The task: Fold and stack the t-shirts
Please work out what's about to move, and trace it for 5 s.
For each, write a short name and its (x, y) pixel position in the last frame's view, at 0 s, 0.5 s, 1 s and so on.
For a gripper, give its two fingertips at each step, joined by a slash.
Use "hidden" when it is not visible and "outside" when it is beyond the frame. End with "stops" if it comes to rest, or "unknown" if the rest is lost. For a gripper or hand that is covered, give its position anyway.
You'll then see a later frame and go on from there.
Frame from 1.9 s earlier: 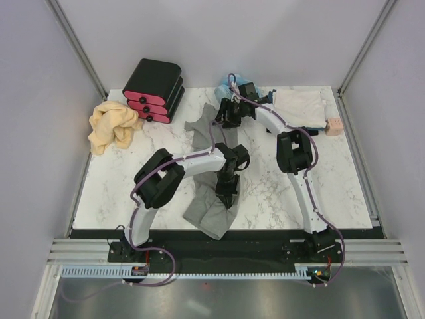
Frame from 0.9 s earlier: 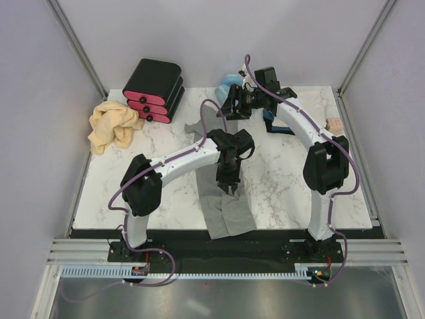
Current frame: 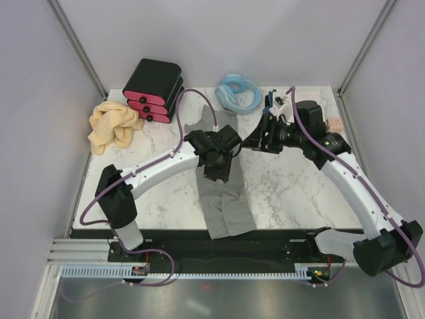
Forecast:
robot's left gripper: (217, 180)/(225, 181) (197, 173)/(205, 172) (204, 139)/(204, 139) (206, 140)/(206, 140) (203, 142)/(203, 142) (196, 135)/(196, 135) (196, 135)/(196, 135) (196, 135)/(196, 135) (197, 134)/(198, 133) (190, 153)/(194, 152) (191, 192)/(198, 189)
robot's right gripper: (242, 144)/(252, 147) (248, 166)/(260, 169) (235, 134)/(235, 134) (231, 145)/(231, 145) (220, 142)/(220, 142) (220, 141)/(220, 141) (219, 135)/(219, 135) (225, 140)/(227, 140) (227, 115)/(231, 115) (242, 153)/(250, 153) (245, 188)/(255, 189)

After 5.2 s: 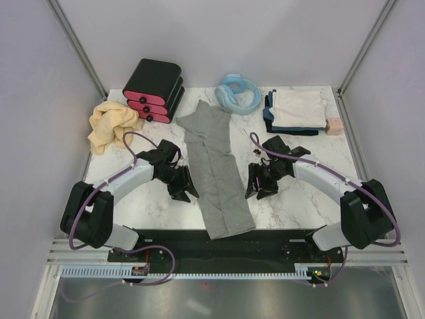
gray t-shirt: (215, 168) (215, 168) (215, 168) (214, 168) (211, 168) (208, 167) stops
robot's left gripper: (191, 200)/(198, 196) (193, 205)/(200, 201) (191, 212)/(199, 208) (191, 222)/(200, 216) (191, 228)/(199, 221) (190, 230)/(198, 223) (190, 227)/(198, 220) (187, 233)/(195, 226) (191, 233)/(199, 227) (198, 229)/(202, 226) (200, 228)/(200, 228)
robot's right gripper: (246, 197)/(256, 198) (248, 210)/(257, 211) (245, 219)/(255, 221) (244, 224)/(249, 226) (236, 225)/(240, 228) (228, 226)/(229, 226) (222, 214)/(222, 214) stops

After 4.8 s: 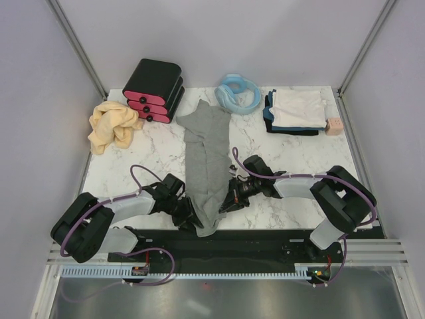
gray t-shirt: (207, 164) (207, 163) (206, 159) (206, 149) (206, 144) (207, 141) stops
robot's left gripper: (198, 229)/(202, 226) (200, 227)/(200, 227) (198, 208)/(198, 208) (190, 187)/(190, 187) (191, 167)/(191, 167) (193, 154)/(193, 154) (194, 148)/(194, 148) (195, 148)/(195, 148) (193, 138)/(195, 138) (190, 132)/(193, 131) (188, 128)/(191, 127)
robot's right gripper: (220, 212)/(220, 212) (222, 211)/(222, 211) (223, 207)/(223, 207) (219, 182)/(219, 182) (217, 167)/(217, 167) (216, 156)/(216, 156) (213, 150)/(213, 150) (213, 151)/(214, 152) (214, 140)/(217, 142) (214, 131)/(217, 134) (222, 126)/(225, 129)

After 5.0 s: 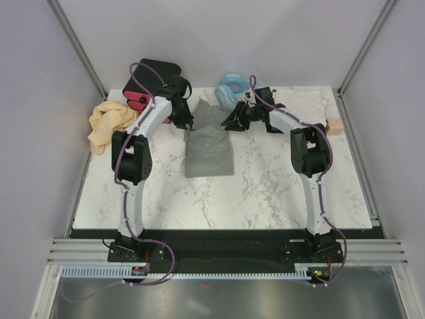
gray t-shirt: (208, 140) (208, 140) (208, 140) (208, 141) (210, 151) (206, 166) stops
robot's left gripper: (187, 128)/(191, 127) (186, 130)/(190, 129) (200, 151)/(202, 151) (201, 168)/(201, 168) (203, 182)/(203, 182) (199, 197)/(199, 197) (195, 178)/(202, 177) (192, 180)/(192, 180) (194, 180)/(194, 180) (185, 169)/(191, 168) (169, 149)/(175, 146)
robot's right gripper: (222, 125)/(226, 129) (233, 123)/(236, 127) (219, 150)/(222, 151) (224, 171)/(226, 171) (230, 184)/(231, 184) (239, 199)/(241, 199) (233, 191)/(240, 190) (215, 155)/(216, 154) (224, 158)/(225, 158) (225, 152)/(230, 151) (221, 151)/(226, 151)

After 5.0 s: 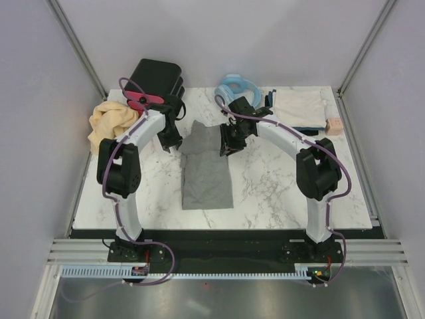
robot's left gripper: (170, 151)/(176, 149) (172, 150)/(178, 148) (176, 149)/(181, 147) (181, 146)/(181, 146) (178, 139)/(186, 136) (177, 141)/(185, 138) (173, 149)/(182, 146) (172, 150)/(181, 147) (178, 146)/(178, 146) (188, 132)/(188, 132) (199, 139)/(200, 139)
robot's right gripper: (221, 155)/(226, 155) (222, 163)/(227, 162) (223, 166)/(227, 166) (222, 174)/(226, 174) stops

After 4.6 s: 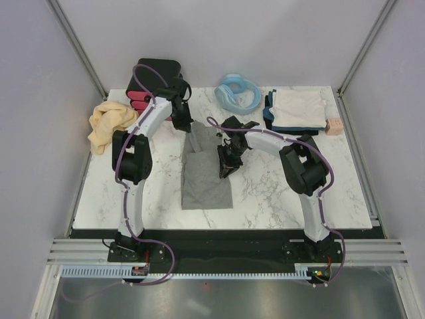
robot's left gripper: (190, 131)/(190, 131) (199, 141)/(201, 140) (193, 139)/(200, 138) (186, 129)/(193, 128) (178, 164)/(187, 162) (178, 186)/(187, 183) (176, 199)/(186, 196) (178, 203)/(188, 199) (181, 207)/(190, 202) (182, 208)/(190, 203) (185, 207)/(185, 207)
robot's right gripper: (221, 177)/(223, 177) (221, 176)/(224, 176) (221, 176)/(224, 176) (225, 167)/(229, 167) (231, 178)/(239, 178) (231, 192)/(238, 193) (231, 201)/(238, 203) (226, 202)/(233, 203) (224, 203)/(231, 204) (220, 206)/(225, 207) (223, 208)/(223, 208)

